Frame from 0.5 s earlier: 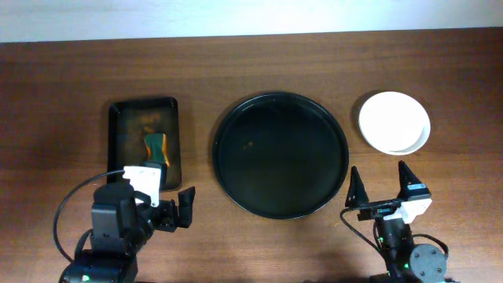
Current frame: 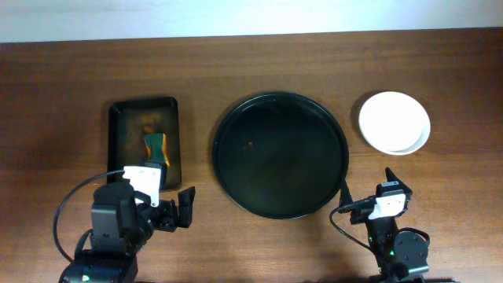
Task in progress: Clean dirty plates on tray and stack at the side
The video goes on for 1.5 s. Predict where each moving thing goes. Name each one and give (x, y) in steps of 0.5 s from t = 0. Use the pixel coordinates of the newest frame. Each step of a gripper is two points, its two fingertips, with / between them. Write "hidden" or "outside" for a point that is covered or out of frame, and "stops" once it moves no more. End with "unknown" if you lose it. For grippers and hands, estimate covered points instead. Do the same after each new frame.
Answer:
robot's left gripper: (153, 185)/(193, 190) (153, 185)/(193, 190) (140, 177)/(182, 181) (142, 178)/(184, 183)

